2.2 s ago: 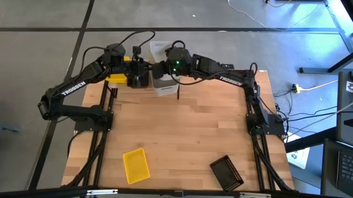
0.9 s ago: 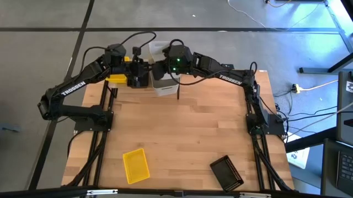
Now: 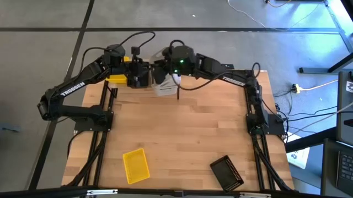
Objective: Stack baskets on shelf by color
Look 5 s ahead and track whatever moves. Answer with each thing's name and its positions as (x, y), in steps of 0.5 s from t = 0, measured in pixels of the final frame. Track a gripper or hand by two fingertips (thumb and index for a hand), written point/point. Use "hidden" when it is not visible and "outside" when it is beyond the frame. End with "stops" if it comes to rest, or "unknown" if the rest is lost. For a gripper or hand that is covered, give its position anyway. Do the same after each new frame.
robot's left gripper: (152, 65)/(152, 68) (149, 67)/(149, 70) (148, 70)/(149, 73) (156, 79)/(155, 82) (162, 81)/(162, 83) (164, 82)/(164, 84) (164, 84)/(164, 84) (163, 77)/(163, 77) (158, 76)/(158, 76) (160, 77)/(160, 77) (163, 78)/(163, 78)
robot's right gripper: (151, 65)/(154, 62) (171, 61)/(174, 58) (174, 64)/(176, 61) (178, 73)/(180, 69) (178, 74)/(180, 70) (178, 74)/(180, 70) (178, 74)/(180, 70) (179, 74)/(180, 70) (178, 74)/(180, 70) (179, 73)/(181, 70) (181, 70)/(183, 66)

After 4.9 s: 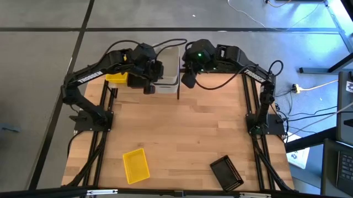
robot's left gripper: (163, 78)/(163, 78) (163, 79)/(163, 79) (163, 76)/(163, 78) (161, 73)/(162, 75) (162, 73)/(162, 75) (163, 74)/(163, 74) (163, 76)/(163, 76) (163, 75)/(163, 76) (162, 73)/(162, 75) (161, 72)/(162, 74) (156, 70)/(157, 72)

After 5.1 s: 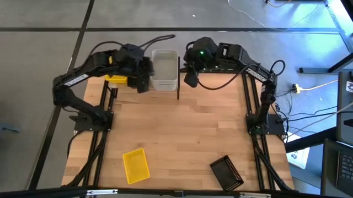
yellow plastic basket: (136, 166) (136, 166) (136, 166) (136, 166) (136, 166) (136, 166) (136, 166) (136, 166) (137, 154) (139, 134) (139, 112)
robot's left gripper: (154, 71)/(154, 74) (134, 88)/(135, 90) (127, 115)/(127, 117) (131, 137)/(131, 139) (133, 148)/(132, 149) (134, 148)/(134, 150) (134, 149)/(134, 151) (135, 150)/(135, 152) (134, 152)/(134, 153) (132, 150)/(132, 150) (132, 106)/(132, 106)
robot's right gripper: (182, 70)/(184, 65) (188, 92)/(187, 87) (195, 103)/(192, 99) (194, 102)/(192, 98) (195, 103)/(192, 99) (195, 102)/(192, 98) (195, 102)/(192, 98) (195, 102)/(192, 98) (195, 102)/(192, 99) (195, 102)/(192, 99) (194, 98)/(192, 94)

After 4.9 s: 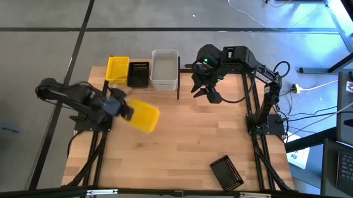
yellow plastic basket: (141, 115) (128, 93) (119, 76) (115, 66) (112, 63) (114, 64) (115, 67) (115, 67) (117, 67) (117, 67) (119, 70)
hand on the left: outside outside outside outside outside (59, 195)/(57, 190) (66, 193)/(64, 188) (64, 193)/(62, 188) (67, 192)/(66, 186) (67, 192)/(65, 187) outside
robot's left gripper: (134, 113)/(134, 113) (116, 79)/(116, 79) (112, 62)/(112, 62) (109, 49)/(109, 49) (110, 47)/(110, 47) (112, 48)/(112, 48) (113, 55)/(113, 55) (113, 55)/(113, 55) (116, 54)/(116, 54) (116, 53)/(116, 55) (111, 49)/(112, 52)
robot's right gripper: (194, 98)/(192, 94) (193, 97)/(191, 93) (190, 96)/(188, 92) (190, 96)/(188, 92) (190, 96)/(188, 92) (190, 96)/(188, 92) (190, 96)/(188, 92) (190, 96)/(188, 92) (190, 96)/(188, 92) (189, 95)/(187, 90) (186, 83)/(185, 78)

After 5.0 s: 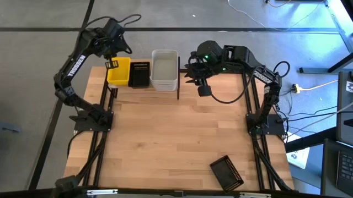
black plastic basket: (227, 173) (227, 173) (227, 173) (227, 173) (227, 173) (223, 171) (210, 169) (192, 136) (172, 94) (156, 61) (150, 44)
robot's left gripper: (111, 49)/(112, 52) (125, 65)/(126, 67) (127, 72)/(128, 74) (126, 73)/(126, 75) (126, 73)/(126, 75) (126, 73)/(126, 75) (126, 73)/(126, 75) (126, 73)/(126, 75) (124, 73)/(125, 75) (123, 68)/(124, 71) (128, 50)/(129, 53)
robot's right gripper: (186, 83)/(185, 78) (201, 95)/(199, 91) (219, 138)/(217, 134) (218, 160)/(216, 157) (219, 161)/(217, 158) (214, 160)/(213, 156) (204, 158)/(204, 158) (189, 131)/(189, 131) (173, 73)/(173, 73) (159, 45)/(159, 45) (159, 28)/(159, 28)

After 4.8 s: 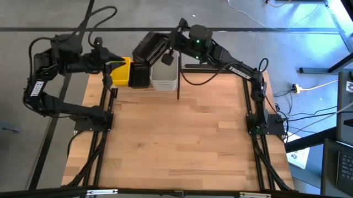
black plastic basket: (150, 49) (151, 37) (153, 36) (154, 37) stops
robot's left gripper: (125, 60)/(126, 62) (139, 42)/(140, 44) (144, 36)/(145, 39) (148, 36)/(149, 38) (147, 34)/(148, 37) (146, 31)/(147, 34) stops
robot's right gripper: (157, 35)/(157, 35) (161, 24)/(161, 24) stops

